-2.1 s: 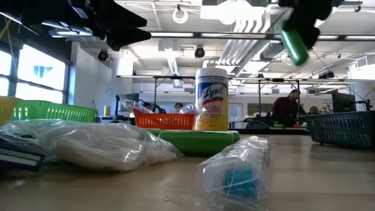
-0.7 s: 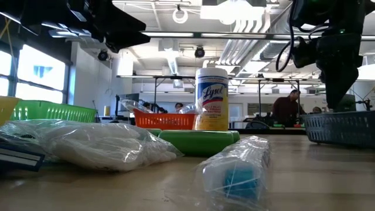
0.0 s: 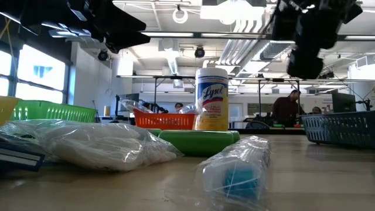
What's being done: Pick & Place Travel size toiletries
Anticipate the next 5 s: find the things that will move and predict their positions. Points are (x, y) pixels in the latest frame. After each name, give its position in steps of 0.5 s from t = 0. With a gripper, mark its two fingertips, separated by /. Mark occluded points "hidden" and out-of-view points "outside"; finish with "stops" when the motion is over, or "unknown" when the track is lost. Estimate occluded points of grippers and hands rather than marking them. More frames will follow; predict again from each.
robot's left gripper: (151, 38)/(147, 26) (151, 38)/(147, 26) (151, 37)/(147, 25) (150, 40)/(147, 24) (151, 42)/(149, 23) (161, 14)/outside (147, 49)/(146, 35) (124, 95)/(119, 90) (132, 109)/(133, 107) (129, 133)/(134, 135) (123, 147)/(126, 151)
robot's right gripper: (296, 62)/(293, 77) (244, 32)/(242, 42) (236, 34)/(234, 43) (234, 36)/(232, 43) (223, 37)/(222, 43) (222, 38)/(222, 43) (226, 42)/(224, 47) (226, 43)/(225, 49) (228, 47)/(227, 52) (229, 49)/(228, 54) (230, 51)/(229, 56)

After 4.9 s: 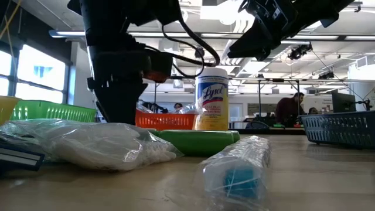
green travel bottle: (128, 138) (128, 138) (128, 137) (128, 137) (139, 84) (161, 25) (166, 36) (176, 28) (174, 25) (172, 21) (172, 21)
robot's left gripper: (124, 146)/(128, 149) (122, 148)/(125, 151) (122, 149)/(123, 151) (125, 147)/(127, 149) (145, 95)/(146, 90) (168, 30)/(172, 23) (174, 44)/(177, 39) (180, 29)/(182, 18) (180, 22)/(181, 10) stops
robot's right gripper: (230, 51)/(229, 56) (230, 51)/(229, 56) (230, 51)/(229, 56) (230, 51)/(229, 56) (241, 16)/(237, 24) outside outside/(247, 2) (230, 13)/(224, 24) (198, 9)/(194, 19) (198, 2)/(192, 20) (183, 8)/(179, 29)

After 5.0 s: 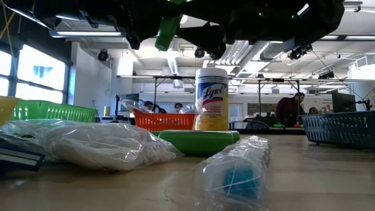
green travel bottle: (172, 21) (172, 21) (172, 21) (171, 21) (171, 21) (173, 25) (196, 37) (252, 58) (308, 78) (335, 97) (343, 116)
robot's left gripper: (180, 22)/(181, 10) (180, 23)/(181, 11) (180, 23)/(181, 12) (180, 23)/(181, 11) (179, 27)/(181, 15) (180, 35)/(183, 20) (167, 27)/(168, 12) (162, 34)/(163, 20) (162, 34)/(163, 21) (161, 37)/(162, 24) (161, 37)/(162, 24)
robot's right gripper: (181, 9)/(178, 31) outside/(170, 15) outside/(170, 13) outside/(171, 11) outside/(171, 12) (172, 1)/(171, 13) (182, 12)/(180, 24) (235, 26)/(232, 36) (292, 69)/(295, 75) (326, 101)/(331, 104) (337, 111)/(340, 114)

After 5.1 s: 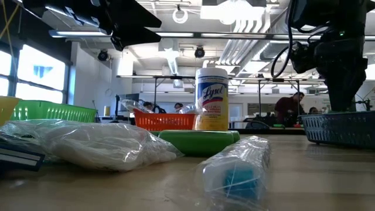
robot's left gripper: (161, 38)/(162, 24) (161, 37)/(162, 24) (161, 37)/(162, 24) (162, 35)/(161, 20) (163, 41)/(161, 22) (171, 65)/(172, 53) (176, 98)/(179, 90) (186, 119)/(189, 114) (192, 127)/(195, 122) (191, 130)/(194, 126) (188, 148)/(190, 147)
robot's right gripper: (335, 111)/(339, 114) (331, 97)/(334, 105) (271, 69)/(272, 81) (232, 23)/(227, 37) (236, 21)/(229, 35) (244, 20)/(236, 35) (274, 12)/(263, 26) (276, 12)/(264, 26) (275, 21)/(263, 34) stops

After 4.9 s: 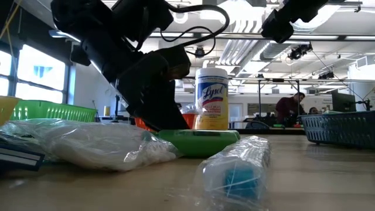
green travel bottle: (204, 141) (204, 141) (204, 141) (206, 141) (206, 141) (205, 140) (201, 137) (199, 109) (192, 35) (190, 13) (197, 19)
robot's left gripper: (188, 148)/(190, 147) (188, 148)/(190, 148) (188, 148)/(191, 148) (191, 146)/(194, 145) (190, 146)/(194, 145) (189, 147)/(192, 146) (185, 146)/(186, 146) (188, 117)/(188, 114) (186, 45)/(186, 35) (179, 14)/(181, 4) (191, 34)/(193, 22)
robot's right gripper: (275, 22)/(263, 36) (275, 22)/(264, 36) (275, 22)/(264, 36) (275, 22)/(264, 36) (275, 22)/(264, 36) (275, 22)/(264, 36) (275, 22)/(264, 36) (276, 24)/(265, 37) (279, 28)/(267, 41) (263, 23)/(254, 35) (270, 52)/(263, 60)

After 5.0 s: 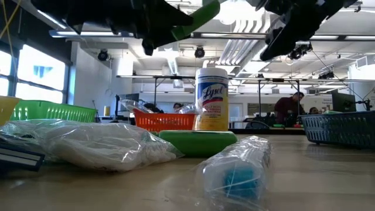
green travel bottle: (197, 19) (186, 19) (186, 18) (186, 17) (186, 17) (188, 14) stops
robot's left gripper: (191, 34)/(193, 22) (182, 32)/(183, 20) (182, 30)/(183, 19) (182, 31)/(183, 19) (182, 31)/(183, 19) (183, 26)/(184, 14) (190, 23)/(192, 9) (190, 25)/(192, 12) stops
robot's right gripper: (270, 52)/(263, 60) (242, 23)/(238, 34) (238, 38)/(232, 50) (213, 28)/(208, 40) (198, 6)/(194, 29) outside/(189, 23) (194, 2)/(190, 25) (192, 4)/(190, 25) (193, 10)/(190, 32) (198, 17)/(196, 35) outside/(190, 20)

